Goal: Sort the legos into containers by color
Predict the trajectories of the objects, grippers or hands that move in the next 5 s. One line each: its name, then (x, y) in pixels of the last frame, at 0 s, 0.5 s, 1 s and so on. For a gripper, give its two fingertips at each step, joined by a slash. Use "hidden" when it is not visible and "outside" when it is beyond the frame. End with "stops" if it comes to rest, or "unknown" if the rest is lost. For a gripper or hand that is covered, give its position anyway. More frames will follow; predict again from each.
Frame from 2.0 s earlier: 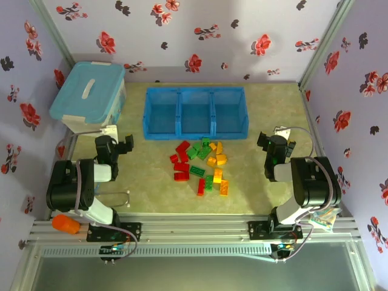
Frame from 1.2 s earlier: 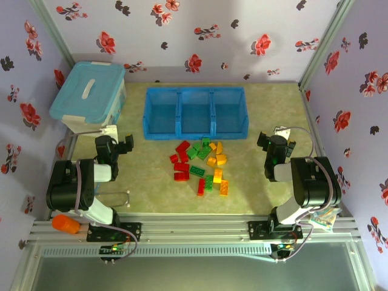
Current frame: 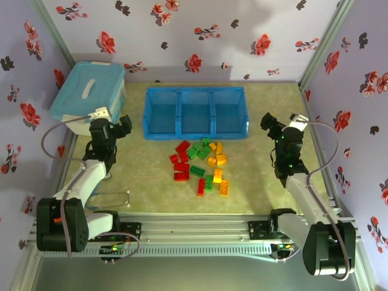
red lego brick: (181, 176) (181, 176) hidden hidden hidden hidden hidden hidden hidden hidden (156, 122)
robot's left gripper: (104, 123)/(124, 117) (134, 146)/(153, 143) (148, 162)/(165, 160) (168, 170)/(186, 172) (172, 174)/(190, 176) (174, 175)/(189, 176) (175, 175)/(188, 176) (173, 178)/(186, 179) (170, 171)/(183, 172) (157, 144)/(170, 143) (146, 118)/(162, 116)
robot's right gripper: (271, 114)/(290, 124) (253, 136)/(268, 143) (240, 151)/(254, 154) (236, 156)/(251, 158) (238, 158)/(252, 161) (239, 158)/(252, 161) (239, 158)/(252, 160) stops

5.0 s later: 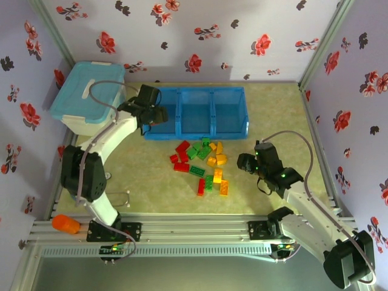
red lego brick: (156, 122) hidden (164, 109) stops
robot's left gripper: (146, 118)/(162, 115) (142, 114)/(164, 112) (142, 145)/(162, 143) (162, 165)/(181, 166) (187, 178)/(202, 183) (192, 182)/(205, 185) (194, 184)/(203, 185) (194, 183)/(198, 184) (191, 183)/(197, 184) (191, 183)/(202, 185) (191, 184)/(203, 188)
robot's right gripper: (242, 158)/(254, 161) (242, 158)/(255, 161) (237, 161)/(250, 163) (234, 164)/(247, 166) stops

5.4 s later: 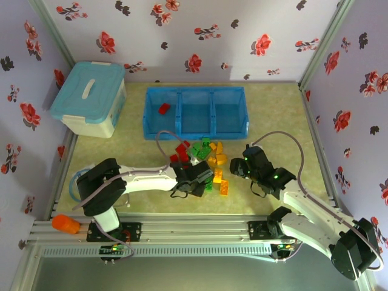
red lego brick: hidden hidden hidden (155, 122) (164, 126) (171, 127) stops
rounded yellow lego brick: (218, 176) (218, 176) (218, 176) (218, 176) (218, 176) (218, 176) (218, 176) (218, 174) (218, 164) (219, 154) (231, 134)
robot's left gripper: (194, 186)/(200, 188) (190, 177)/(194, 178) (160, 143)/(164, 142) (152, 121)/(156, 120) (147, 111)/(165, 109) (144, 132)/(162, 132) (144, 161)/(162, 160) (147, 165)/(163, 164) (149, 166)/(165, 165) (153, 169)/(169, 169) (155, 171)/(170, 171)
robot's right gripper: (234, 163)/(246, 165) (235, 164)/(247, 166) (235, 164)/(247, 166) (234, 164)/(246, 166) (228, 166)/(240, 168) (220, 167)/(233, 168) (213, 173)/(225, 172) (213, 173)/(222, 173) (213, 168)/(219, 168) (215, 150)/(221, 150) (231, 129)/(238, 130)

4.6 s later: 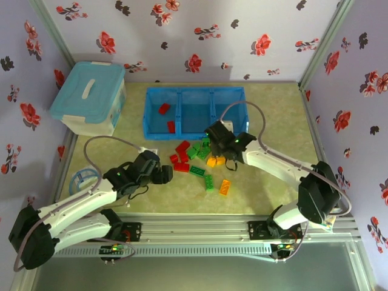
rounded yellow lego brick: (219, 152) (234, 129) (232, 118) (233, 122) (234, 126) stops
robot's left gripper: (154, 170)/(170, 170) (155, 171)/(170, 171) (155, 172)/(171, 172) (155, 172)/(170, 172) (159, 174)/(174, 175) (195, 177)/(211, 181) (205, 182)/(216, 185) (203, 181)/(210, 183) (202, 138)/(209, 139) (194, 117)/(200, 118) (189, 110)/(195, 111)
robot's right gripper: (218, 146)/(225, 146) (232, 125)/(239, 126) (229, 115)/(235, 115) (225, 115)/(231, 116) (220, 115)/(236, 115) (229, 126)/(245, 128) (236, 137)/(251, 140) (238, 141)/(252, 144) (240, 153)/(253, 156) (242, 158)/(254, 162) (241, 160)/(253, 163)

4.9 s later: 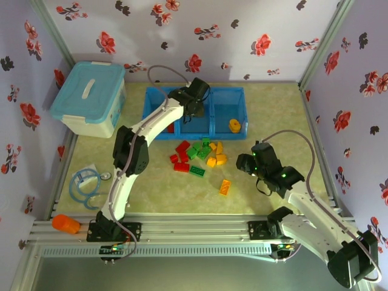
yellow lego brick: (225, 187) (225, 187) (225, 187) (225, 189) (227, 193) (226, 193) (223, 193) hidden hidden (225, 124) (223, 124)
robot's left gripper: (190, 110)/(196, 111) (183, 104)/(201, 105) (173, 121)/(192, 123) (156, 146)/(175, 147) (148, 159)/(166, 158) (146, 161)/(164, 160) (146, 164)/(163, 163) (146, 165)/(164, 164) (153, 174)/(170, 174) (153, 176)/(171, 176) (163, 174)/(181, 175)
robot's right gripper: (241, 159)/(254, 163) (240, 160)/(252, 164) (232, 170)/(245, 172) (222, 183)/(234, 184) (224, 184)/(230, 184) (213, 176)/(224, 177) (218, 190)/(229, 189) (216, 170)/(222, 170) (231, 119)/(237, 120) (219, 108)/(238, 111) (222, 138)/(239, 141)

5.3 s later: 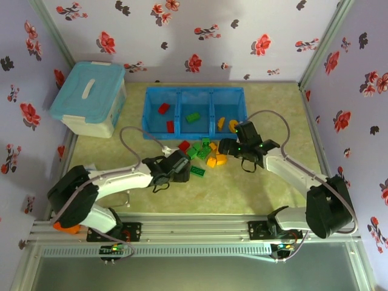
dark green lego brick: (197, 171) (197, 171) (197, 171) (197, 171) (197, 171) (197, 171) (197, 171) (197, 171) (196, 170) (195, 156) (194, 121)
robot's left gripper: (167, 171)/(184, 171) (171, 166)/(184, 166) (166, 169)/(175, 169) (155, 155)/(166, 154) (146, 122)/(159, 120) (143, 122)/(160, 119) (141, 156)/(157, 153) (135, 175)/(151, 171) (136, 178)/(151, 174) (137, 181)/(152, 177) (140, 183)/(155, 180)
robot's right gripper: (223, 147)/(240, 150) (226, 152)/(242, 156) (226, 154)/(242, 158) (224, 153)/(239, 157) (223, 153)/(239, 157) (217, 162)/(233, 163) (196, 170)/(213, 165) (192, 173)/(205, 167) (195, 175)/(200, 173) (188, 153)/(192, 151) (190, 121)/(200, 119)

